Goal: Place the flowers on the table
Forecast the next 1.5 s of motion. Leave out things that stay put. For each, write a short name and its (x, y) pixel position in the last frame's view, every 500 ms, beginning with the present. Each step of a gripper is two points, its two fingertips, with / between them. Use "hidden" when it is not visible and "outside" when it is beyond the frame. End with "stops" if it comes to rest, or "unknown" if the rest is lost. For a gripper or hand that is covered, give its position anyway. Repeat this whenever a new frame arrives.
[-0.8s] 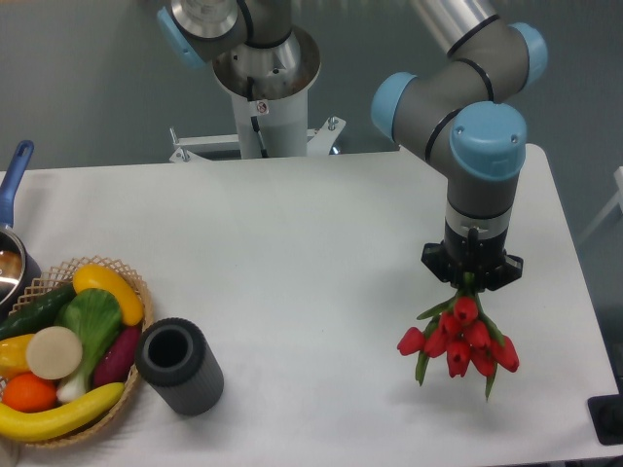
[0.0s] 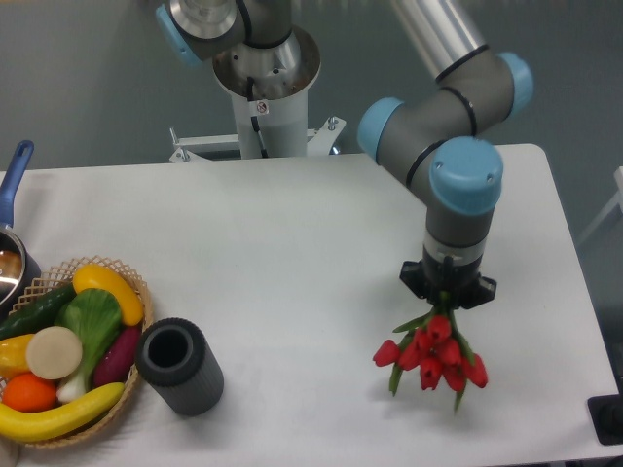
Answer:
red tulip bouquet: (434, 350) (401, 362) (388, 371) (388, 371)
black gripper: (437, 303)/(451, 305) (409, 320)/(422, 322) (381, 321)/(440, 340) (422, 299)/(487, 313)

